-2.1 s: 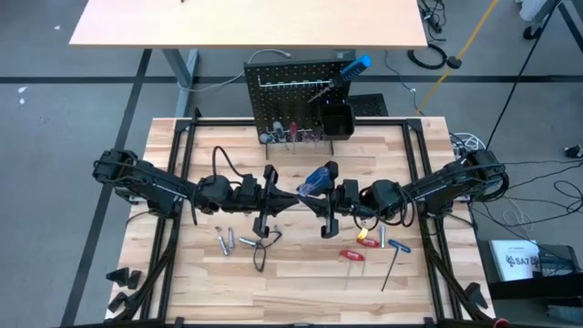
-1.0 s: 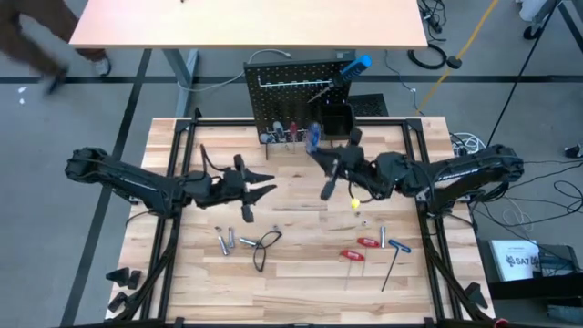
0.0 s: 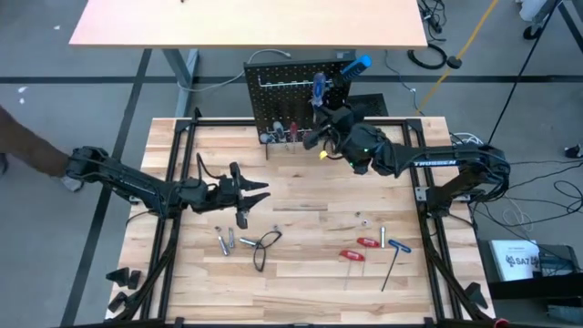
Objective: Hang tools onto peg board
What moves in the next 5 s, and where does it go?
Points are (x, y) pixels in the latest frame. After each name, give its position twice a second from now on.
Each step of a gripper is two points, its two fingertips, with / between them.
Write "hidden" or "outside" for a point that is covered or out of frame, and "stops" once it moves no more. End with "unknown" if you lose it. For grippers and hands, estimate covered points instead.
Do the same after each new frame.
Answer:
blue translucent screwdriver: (318, 92) (324, 81) (325, 77) (326, 75) (324, 75) (323, 76) (323, 77) (319, 77) stops
robot's right gripper: (315, 104)/(315, 104) (321, 94)/(321, 94) (320, 90)/(320, 90) (322, 85)/(323, 85) (320, 85)/(320, 85) (319, 87)/(319, 86) stops

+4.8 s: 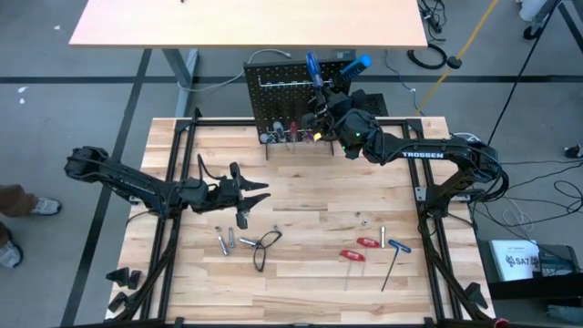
blue translucent screwdriver: (316, 76) (313, 78) (314, 78) (316, 77) (318, 76) (318, 75) (316, 77) (306, 87) (297, 112) (300, 129) (302, 132)
robot's right gripper: (317, 89)/(321, 88) (318, 91)/(322, 89) (318, 92)/(322, 90) (318, 92)/(322, 90) (316, 91)/(321, 90) (317, 90)/(321, 89) (317, 92)/(321, 91) (315, 96)/(325, 93) (316, 100)/(329, 95) (318, 101)/(331, 96) (320, 111)/(333, 106)

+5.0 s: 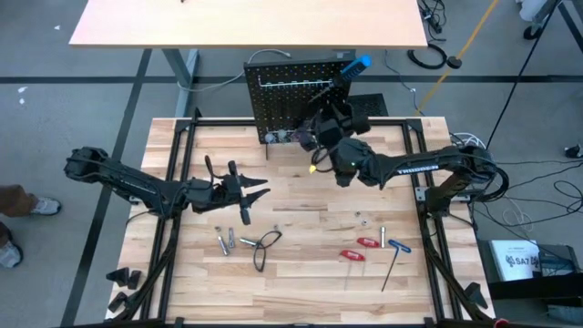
robot's right gripper: (320, 111)/(333, 106) (333, 119)/(344, 114) (318, 115)/(328, 112) (318, 109)/(329, 107) (317, 109)/(327, 106) (317, 111)/(325, 108) stops

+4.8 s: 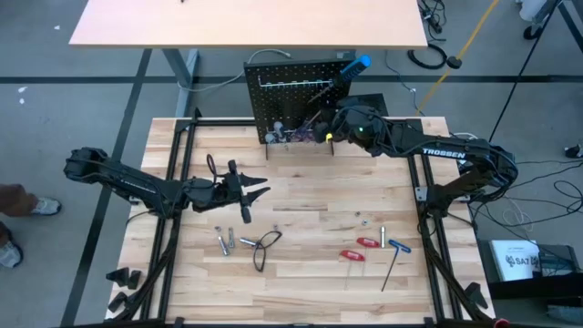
blue translucent screwdriver: (302, 130) (302, 130) (302, 130) (303, 130) (306, 129) (308, 130) (301, 151) (296, 177) (292, 193) stops
robot's left gripper: (268, 180)/(270, 187) (268, 180)/(270, 187) (268, 180)/(270, 187) (267, 179)/(270, 186) (267, 179)/(270, 186) (268, 178)/(270, 186) (268, 182)/(270, 191) (273, 182)/(276, 199) (292, 177)/(297, 202) (300, 180)/(303, 202) (302, 186)/(303, 197)
robot's right gripper: (321, 109)/(322, 109) (314, 113)/(323, 108) (315, 112)/(322, 109) (316, 110)/(316, 110) (316, 109)/(317, 109) (319, 114)/(319, 114) (318, 135)/(318, 135) (315, 162)/(315, 162) (305, 180)/(305, 179) (305, 180)/(305, 180) (300, 184)/(300, 183)

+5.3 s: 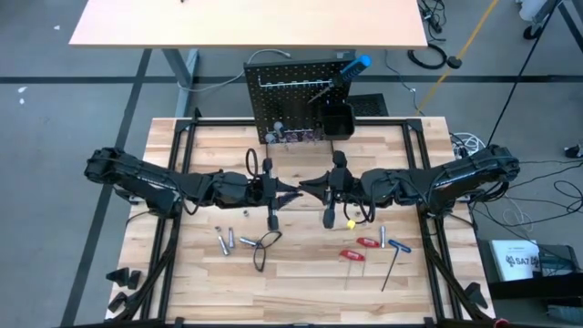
blue translucent screwdriver: (287, 197) (286, 197) (276, 203) (272, 224) (275, 232) (272, 228) (288, 216) (304, 205) (311, 189) (296, 183) (294, 177)
robot's left gripper: (302, 190)/(303, 193) (302, 191)/(302, 192) (290, 197)/(290, 198) (294, 208)/(294, 208) (299, 215)/(300, 215) (299, 215)/(300, 216) (296, 199)/(298, 206) (277, 172)/(275, 184) (280, 176)/(279, 189) (297, 178)/(296, 190) (306, 169)/(306, 187)
robot's right gripper: (299, 185)/(299, 184) (299, 187)/(300, 181) (300, 202)/(299, 189) (305, 197)/(302, 192) (299, 206)/(296, 202) (298, 205)/(297, 205) (310, 214)/(309, 214) (325, 212)/(325, 211) (311, 197)/(311, 197) (302, 196)/(302, 195) (301, 192)/(301, 191)

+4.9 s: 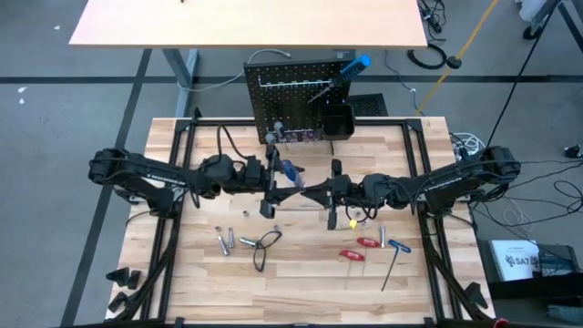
blue translucent screwdriver: (294, 177) (291, 178) (290, 178) (287, 169) (288, 168) (288, 169) (298, 151) (306, 129) (308, 107) (293, 137) (281, 167)
robot's left gripper: (304, 170)/(304, 187) (308, 175)/(307, 187) (306, 174)/(306, 182) (300, 163)/(301, 171) (302, 163)/(302, 170) (302, 165)/(303, 172) (285, 153)/(289, 171) (254, 154)/(258, 170) (254, 157)/(258, 173) (268, 164)/(270, 182) (282, 177)/(280, 195)
robot's right gripper: (301, 191)/(301, 191) (301, 194)/(302, 193) (303, 194)/(303, 188) (302, 189)/(305, 173) (287, 185)/(291, 171) (289, 178)/(289, 177) (294, 166)/(294, 166) (306, 129)/(306, 128) (310, 107)/(311, 106) (281, 163)/(281, 163) (276, 177)/(276, 176)

